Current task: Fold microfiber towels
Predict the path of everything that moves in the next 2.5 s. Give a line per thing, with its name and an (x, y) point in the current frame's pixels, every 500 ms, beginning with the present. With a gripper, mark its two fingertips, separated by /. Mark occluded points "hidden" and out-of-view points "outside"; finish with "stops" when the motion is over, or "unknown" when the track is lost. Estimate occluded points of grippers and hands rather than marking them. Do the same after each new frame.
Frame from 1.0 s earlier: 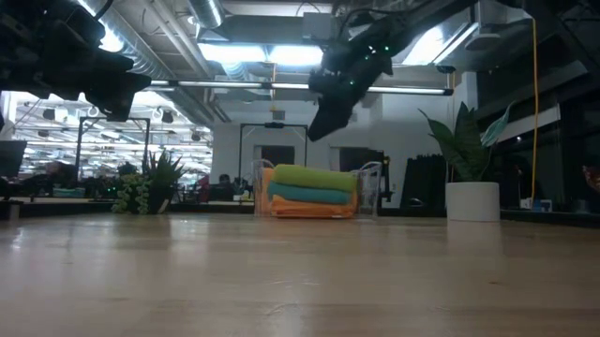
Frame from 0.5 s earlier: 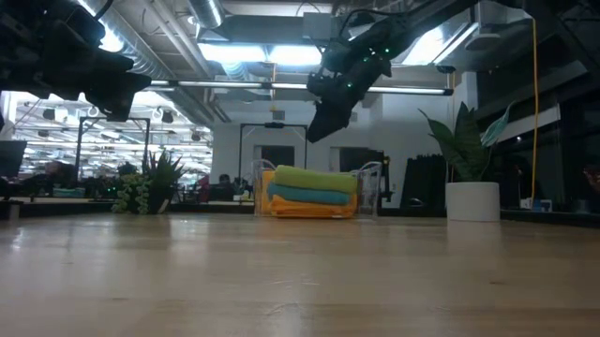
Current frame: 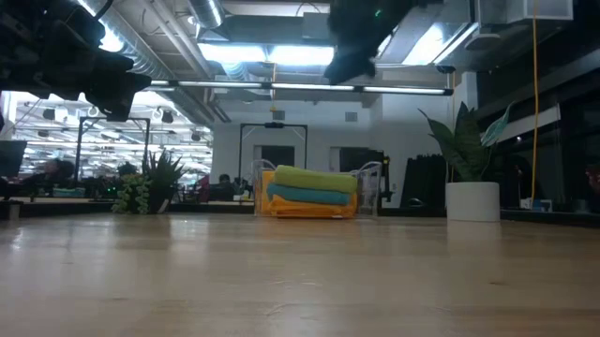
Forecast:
robot's right gripper: (323, 79)/(327, 87) (405, 51)/(400, 64) (461, 52)/(454, 64) (477, 75)/(471, 86) (473, 59)/(465, 71) (472, 60)/(465, 71)

